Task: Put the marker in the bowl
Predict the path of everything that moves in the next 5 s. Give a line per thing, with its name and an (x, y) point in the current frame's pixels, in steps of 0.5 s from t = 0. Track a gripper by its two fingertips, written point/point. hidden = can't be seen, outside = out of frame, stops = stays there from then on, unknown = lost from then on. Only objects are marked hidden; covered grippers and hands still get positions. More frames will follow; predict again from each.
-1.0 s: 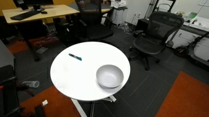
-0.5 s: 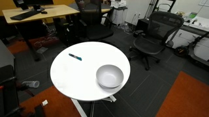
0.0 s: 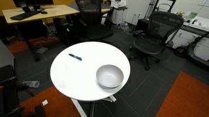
gripper: (29, 11)/(24, 2) (36, 20)/(37, 11) (43, 29)/(48, 20) (50, 37)/(58, 28) (57, 43)/(65, 36) (64, 49)/(72, 42) (69, 53)/(76, 47) (71, 57)/(78, 50) (71, 58)/(77, 52) (74, 58)/(77, 55) (77, 57)/(78, 56)

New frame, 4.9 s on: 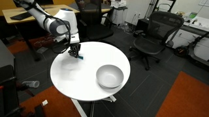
teal marker: (76, 56) (79, 54) (82, 48) (87, 50) (93, 54) (102, 59) (108, 66) (109, 77) stops
gripper: (76, 57)/(78, 56) (79, 55)/(80, 54) (82, 49)/(83, 48) (87, 51)/(87, 49) (94, 57)/(94, 55) (102, 61)/(102, 59) (108, 68)/(108, 66) (112, 73)/(111, 69) (115, 74)/(112, 63) (114, 64)/(111, 53) (101, 51)/(98, 40)

